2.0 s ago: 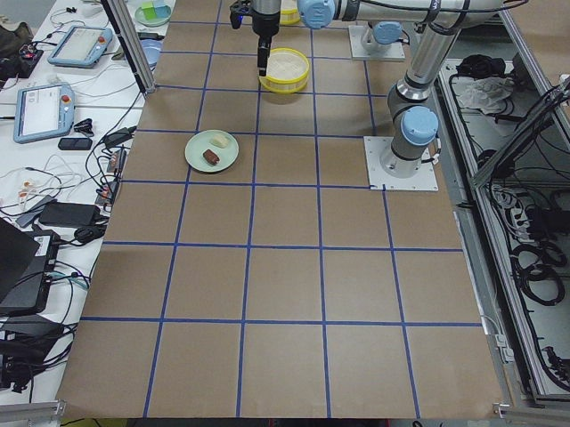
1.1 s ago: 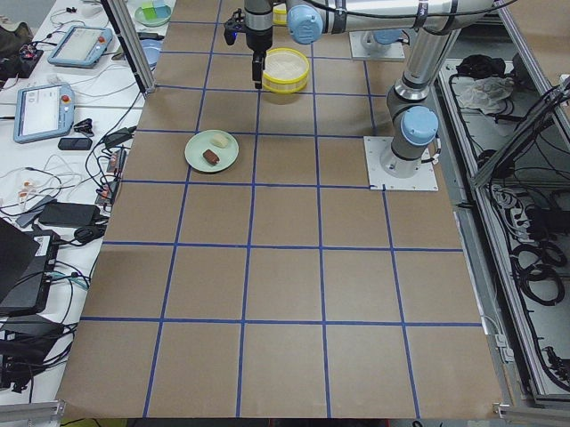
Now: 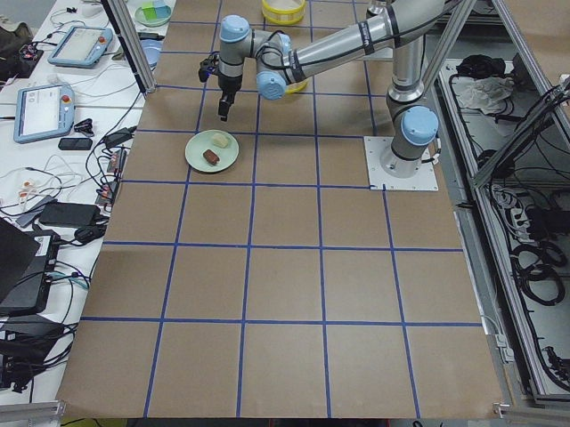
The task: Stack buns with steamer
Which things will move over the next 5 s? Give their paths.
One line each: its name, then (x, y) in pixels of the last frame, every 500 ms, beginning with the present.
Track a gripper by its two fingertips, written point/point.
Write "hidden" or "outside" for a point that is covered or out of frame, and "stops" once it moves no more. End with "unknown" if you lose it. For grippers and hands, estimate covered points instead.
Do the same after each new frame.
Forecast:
pale cream bun: (219, 141) (219, 141) (219, 141) (220, 136) (225, 114) (229, 91) (242, 82) (259, 79) (276, 76) hidden hidden
yellow steamer tray: (283, 9) (283, 9) (283, 9) (283, 9) hidden hidden hidden hidden (274, 2) (276, 10) (280, 24)
left gripper: (223, 121)/(225, 115) (216, 134)/(219, 127) (212, 142)/(216, 136) (216, 137)/(219, 132) (221, 114)/(225, 110) (227, 91)/(230, 87) (241, 82)/(243, 77) (258, 80)/(260, 75) (276, 77)/(276, 72) (273, 86)/(272, 80) (256, 102)/(253, 96)

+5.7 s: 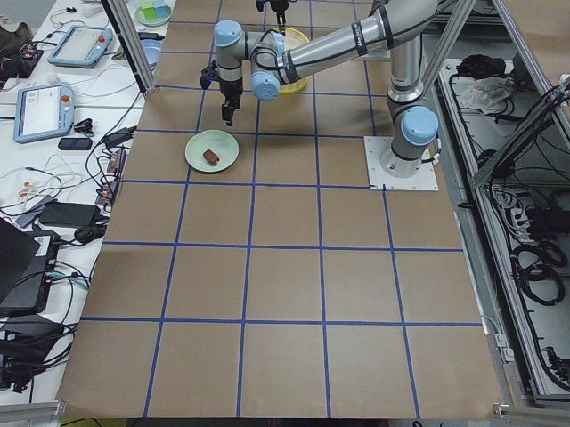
brown bun: (211, 157) (211, 157) (211, 157) (211, 157) (212, 149) (215, 126) (227, 99) (253, 66) (271, 57) (286, 59) (290, 60)
yellow steamer tray: (285, 45) (284, 49) (284, 53) (284, 56) stops
left gripper: (230, 125)/(225, 119) (220, 139)/(223, 132) (209, 152)/(220, 144) (205, 159)/(218, 152) (209, 151)/(216, 146) (212, 129)/(219, 123) (225, 102)/(230, 96) (253, 68)/(255, 63) (272, 60)/(272, 54) (287, 61)/(286, 56) (292, 63)/(289, 56)
right gripper: (282, 33)/(282, 29) (282, 37)/(282, 33) (281, 41)/(281, 36) (281, 43)/(281, 39) (280, 41)/(280, 36) (275, 33)/(275, 27) (272, 28)/(272, 21) outside outside outside outside

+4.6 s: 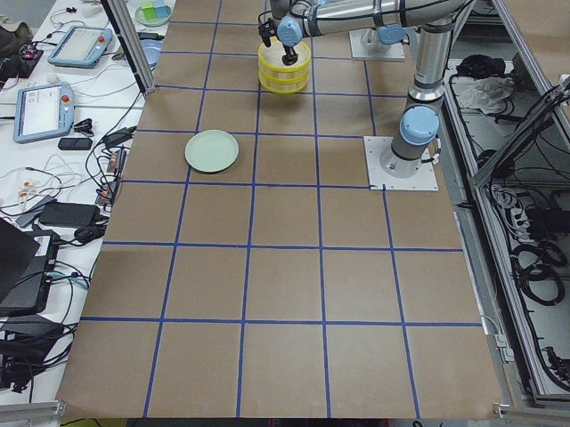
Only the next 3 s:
left gripper: (290, 61)/(289, 56) (292, 63)/(289, 57) (291, 65)/(287, 57) (283, 67)/(281, 59) (276, 70)/(275, 63) (270, 75)/(269, 68) (264, 81)/(264, 74)

